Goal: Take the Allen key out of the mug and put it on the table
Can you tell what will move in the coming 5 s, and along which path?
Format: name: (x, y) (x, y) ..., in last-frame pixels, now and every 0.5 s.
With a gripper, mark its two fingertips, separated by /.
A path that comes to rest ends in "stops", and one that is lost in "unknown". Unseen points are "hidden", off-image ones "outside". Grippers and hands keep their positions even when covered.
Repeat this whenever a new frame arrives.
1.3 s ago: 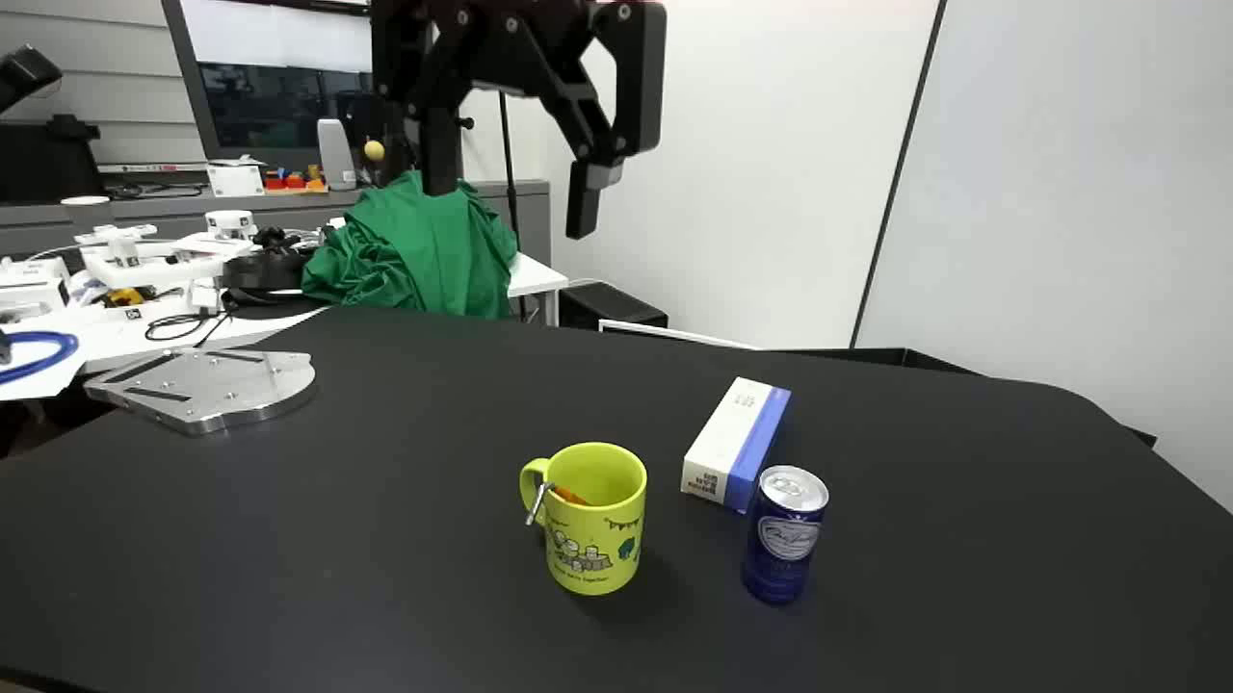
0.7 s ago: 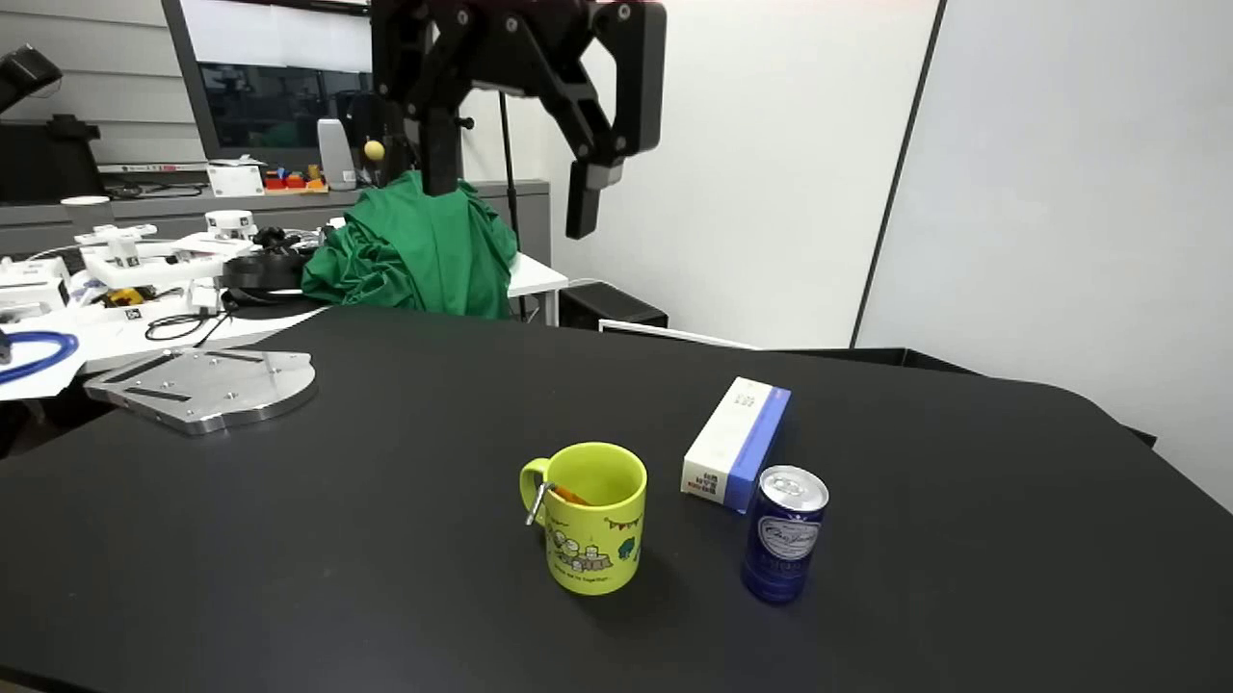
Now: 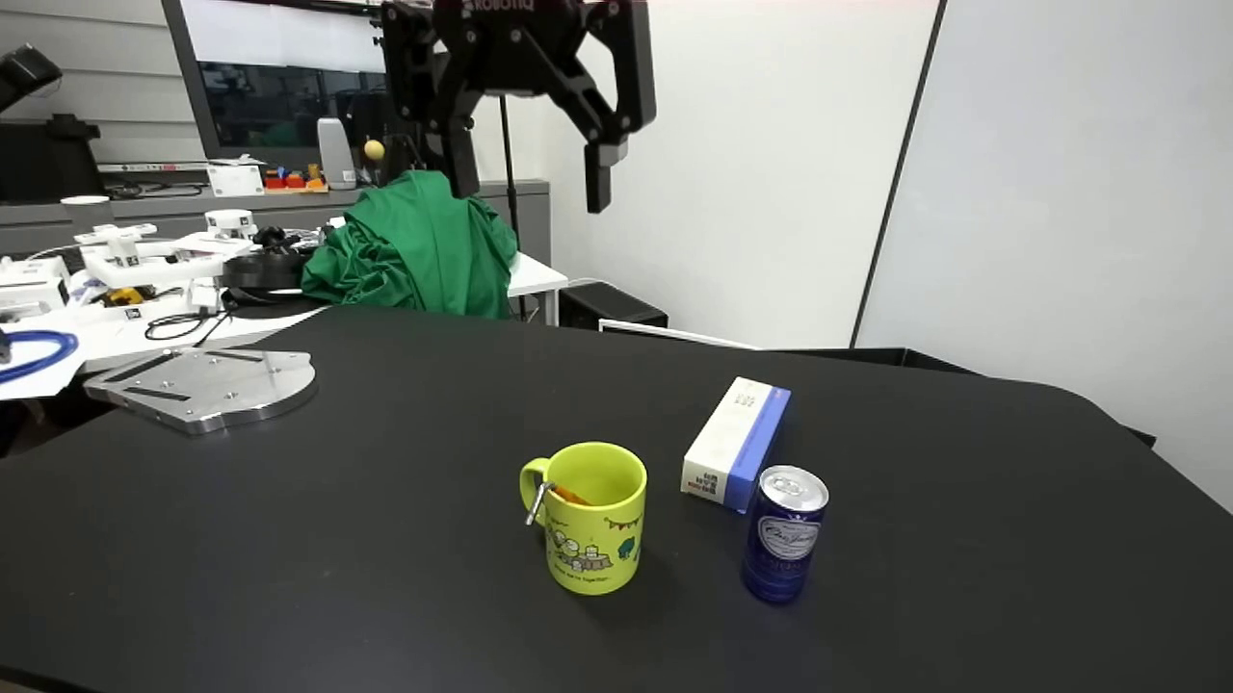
orange Allen key: (570, 510) (570, 510) (570, 510) (570, 510) (570, 510) (570, 510) (570, 510) (570, 509) (565, 486) (553, 409) (524, 314)
lime green mug: (588, 518) (588, 518) (588, 518) (588, 518) (588, 518) (588, 518) (588, 518) (588, 518) (589, 511) (595, 486) (597, 475)
gripper: (597, 203)/(475, 192) (579, 234)/(475, 244) (608, 299)/(508, 317) (619, 391)/(519, 393) (596, 453)/(502, 438) (592, 478)/(501, 453) (597, 494)/(507, 465) (573, 508)/(522, 490) (554, 490)/(545, 487) (547, 407)/(539, 404) (510, 294)/(502, 291)

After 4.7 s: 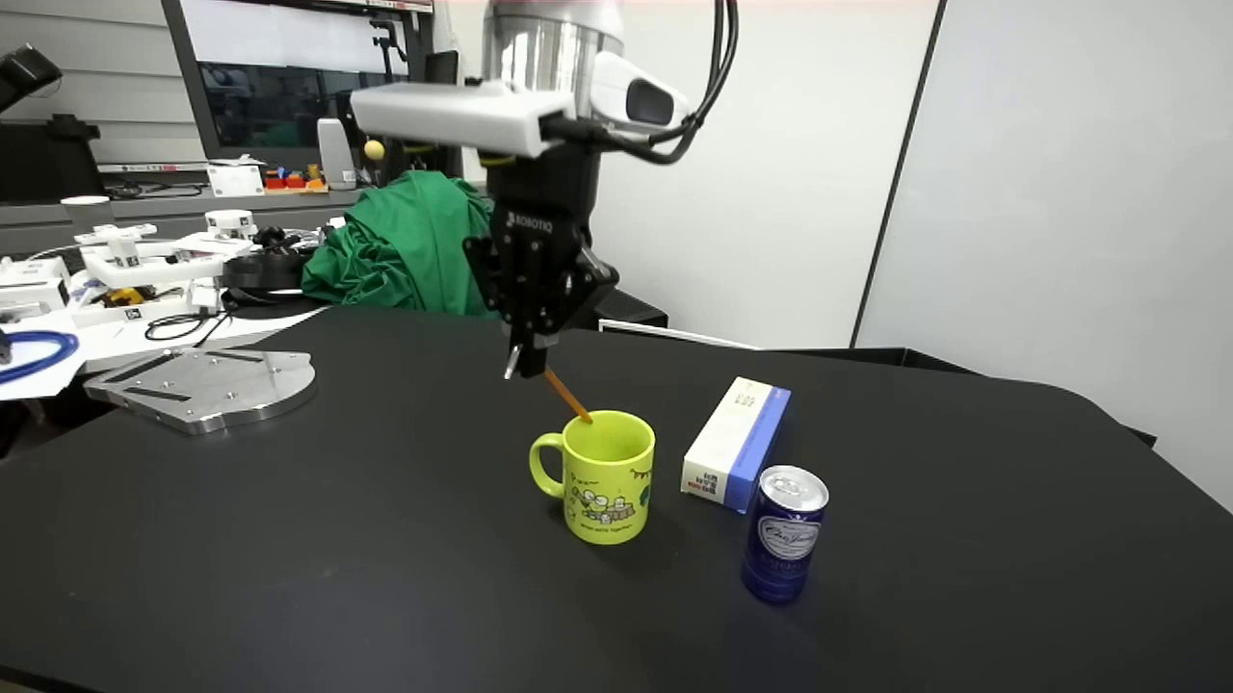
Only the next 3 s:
orange Allen key: (549, 383) (502, 304) (448, 317) (426, 375) (432, 397) (438, 442) (439, 481)
gripper: (534, 372)/(526, 368) (500, 261)/(492, 257) (413, 303)/(405, 298) (418, 373)/(410, 369) (419, 399)/(412, 396) (424, 457)/(417, 455) (438, 498)/(430, 495)

